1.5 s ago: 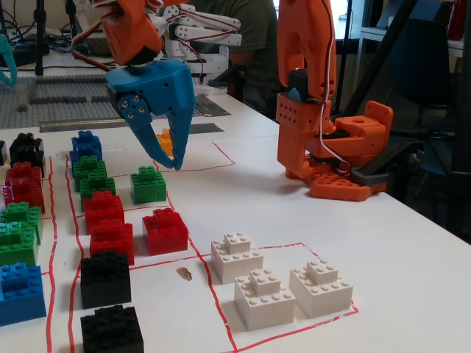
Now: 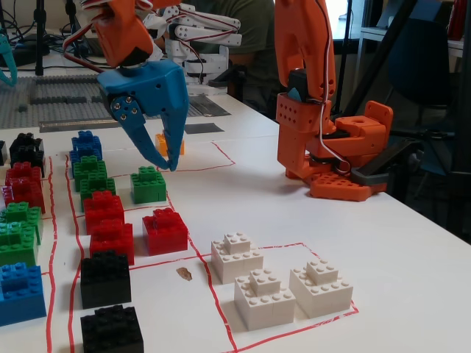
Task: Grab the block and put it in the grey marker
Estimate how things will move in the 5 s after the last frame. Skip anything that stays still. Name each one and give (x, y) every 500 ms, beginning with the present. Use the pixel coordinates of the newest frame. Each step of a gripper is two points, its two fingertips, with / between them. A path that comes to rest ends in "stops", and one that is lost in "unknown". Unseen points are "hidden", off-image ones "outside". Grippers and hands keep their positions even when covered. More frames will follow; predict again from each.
orange block: (169, 143) (169, 143) (169, 143) (169, 143) (169, 143) (169, 143) (169, 143) (169, 143) (173, 141) (156, 107) (183, 84)
gripper: (172, 172)/(172, 172) (144, 145)/(144, 145) (160, 110)/(154, 111) (193, 103)/(166, 107) (191, 120)/(156, 128) (186, 138)/(155, 146) (188, 140)/(164, 145) (189, 142)/(163, 147) (187, 145)/(171, 149) (171, 115)/(154, 117) (195, 92)/(179, 92)

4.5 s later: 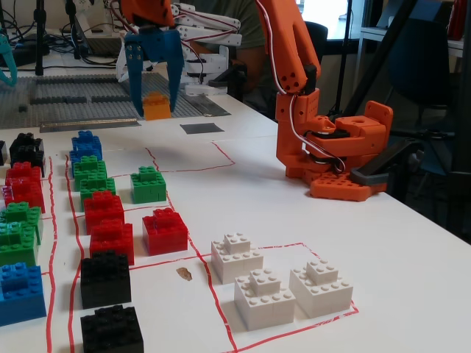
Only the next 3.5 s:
orange block: (156, 107) (183, 84) (207, 93) (206, 108) (206, 120) stops
gripper: (171, 115)/(154, 117) (195, 92)/(179, 92) (216, 99)/(202, 100) (216, 116)/(201, 118) (216, 123)/(201, 125) (217, 124)/(188, 128) (211, 81)/(184, 81) (177, 108)/(177, 108)

